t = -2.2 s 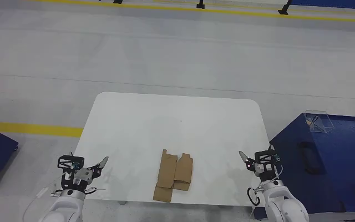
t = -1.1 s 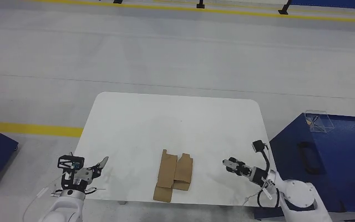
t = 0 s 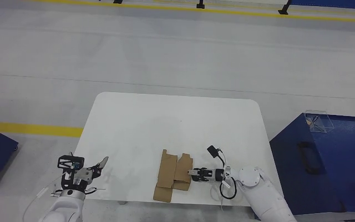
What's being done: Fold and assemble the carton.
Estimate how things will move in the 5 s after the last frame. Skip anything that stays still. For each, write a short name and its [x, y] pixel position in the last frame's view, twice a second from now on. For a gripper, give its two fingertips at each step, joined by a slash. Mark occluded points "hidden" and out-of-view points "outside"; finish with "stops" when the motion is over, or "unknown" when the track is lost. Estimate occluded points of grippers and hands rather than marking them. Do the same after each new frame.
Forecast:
brown cardboard carton: [173, 175] [173, 175] [181, 161] [196, 144] [207, 145] [209, 144] [213, 133] [219, 120] [236, 128] [238, 150] [242, 128]
robot's right gripper: [188, 172]/[193, 175] [183, 171]/[190, 175] [184, 167]/[184, 167] [216, 141]/[215, 141] [228, 143]/[228, 144] [228, 143]/[228, 143] [249, 125]/[248, 125] [208, 139]/[209, 139] [262, 122]/[261, 123] [247, 155]/[246, 155] [238, 152]/[237, 152]

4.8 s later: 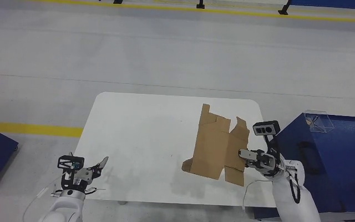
brown cardboard carton: [219, 147] [268, 106] [301, 76] [226, 118] [216, 140] [254, 137] [258, 127] [247, 146] [335, 94] [280, 103] [251, 121]
robot's right gripper: [238, 152]/[237, 152] [251, 135]/[251, 135] [318, 107]/[318, 107] [241, 132]/[241, 131] [232, 147]/[233, 147] [277, 147]/[278, 146] [272, 147]/[271, 147] [256, 161]/[256, 161] outside [256, 135]/[255, 135] [265, 116]/[264, 117]

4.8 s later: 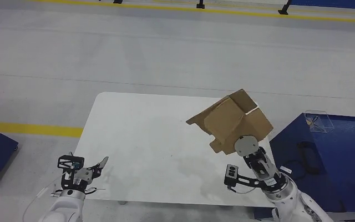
brown cardboard carton: [233, 121] [288, 121] [257, 136] [220, 144] [199, 159] [181, 176] [166, 190] [161, 190] [159, 184] [171, 158] [185, 159]
robot's left gripper: [72, 154]/[108, 158] [72, 154]/[108, 158] [72, 154]/[108, 158] [72, 154]/[108, 158] [110, 162]/[129, 159] [143, 180]/[147, 173] [153, 188]/[156, 185] [147, 192]/[147, 192] [146, 192]/[146, 192] [157, 157]/[157, 157] [176, 164]/[176, 163]
robot's right gripper: [240, 136]/[240, 136] [346, 107]/[345, 107] [260, 151]/[259, 151] [240, 151]/[239, 151] [214, 160]/[214, 160] [188, 185]/[188, 185] [180, 189]/[180, 189] [179, 190]/[177, 191] [189, 188]/[177, 192] [215, 187]/[192, 169] [209, 192]/[193, 167]

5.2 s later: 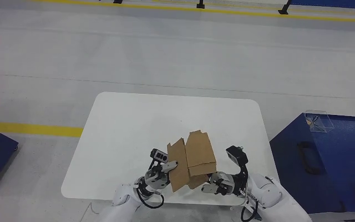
brown cardboard carton: [191, 160] [189, 158] [190, 159] [176, 186] [175, 191] [176, 190] [176, 190] [176, 190] [184, 170] [187, 170] [181, 175]
robot's left gripper: [179, 162]/[178, 162] [179, 156]/[178, 155] [142, 143]/[127, 129] [152, 138]/[126, 129] [174, 163]/[167, 150] [175, 169]/[166, 155] [175, 169]/[166, 155] [175, 169]/[166, 155] [162, 161]/[169, 157] [143, 176]/[164, 182] [141, 171]/[165, 176]
robot's right gripper: [205, 191]/[191, 169] [194, 176]/[194, 176] [194, 170]/[194, 170] [183, 192]/[183, 192] [182, 198]/[182, 198] [186, 191]/[186, 190] [186, 191]/[186, 190] [186, 191]/[186, 190] [193, 175]/[194, 175] [196, 173]/[196, 173] [192, 181]/[192, 181]

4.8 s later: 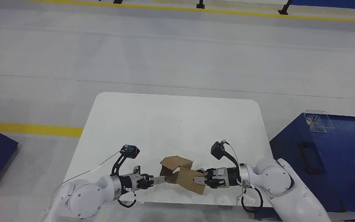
brown cardboard carton: [183, 174] [180, 177] [177, 181] [174, 184] [171, 180] [170, 168] [174, 160] [180, 158] [183, 157] [181, 155] [178, 152]
robot's left gripper: [142, 172]/[165, 179] [141, 173]/[167, 178] [147, 177]/[172, 182] [161, 176]/[172, 179] [165, 173]/[165, 173] [163, 169]/[163, 169] [175, 168]/[175, 168] [181, 167]/[181, 167] [185, 167]/[185, 167] [184, 165]/[184, 165] [182, 162]/[182, 162]
robot's right gripper: [193, 180]/[193, 179] [190, 182]/[190, 182] [188, 188]/[188, 188] [186, 189]/[186, 189] [185, 183]/[186, 177] [189, 185]/[192, 168] [205, 157]/[219, 146] [204, 159]/[220, 151] [196, 165]/[213, 156] [191, 167]/[206, 158] [195, 163]/[208, 155]

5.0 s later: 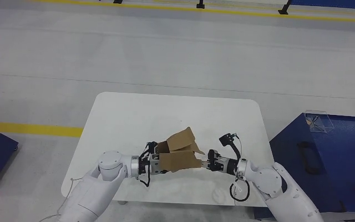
brown cardboard carton: [178, 152] [179, 152] [181, 153] [182, 158] [184, 162] [183, 162] [184, 163] [184, 163] [183, 163] [181, 160] [178, 156]
robot's left gripper: [182, 162]/[182, 162] [183, 161]/[183, 161] [184, 163]/[184, 163] [185, 167]/[185, 167] [187, 175]/[187, 175] [183, 169]/[183, 169] [185, 171]/[185, 170] [184, 171]/[184, 170] [184, 170]/[184, 170] [183, 168]/[184, 168] [180, 162]/[180, 162]
robot's right gripper: [195, 163]/[208, 155] [193, 169]/[207, 157] [202, 161]/[216, 153] [198, 161]/[213, 153] [193, 157]/[210, 149] [206, 150]/[220, 144] [195, 161]/[210, 152] [192, 161]/[207, 152] [190, 161]/[205, 152] [196, 158]/[211, 149] [203, 167]/[218, 157]

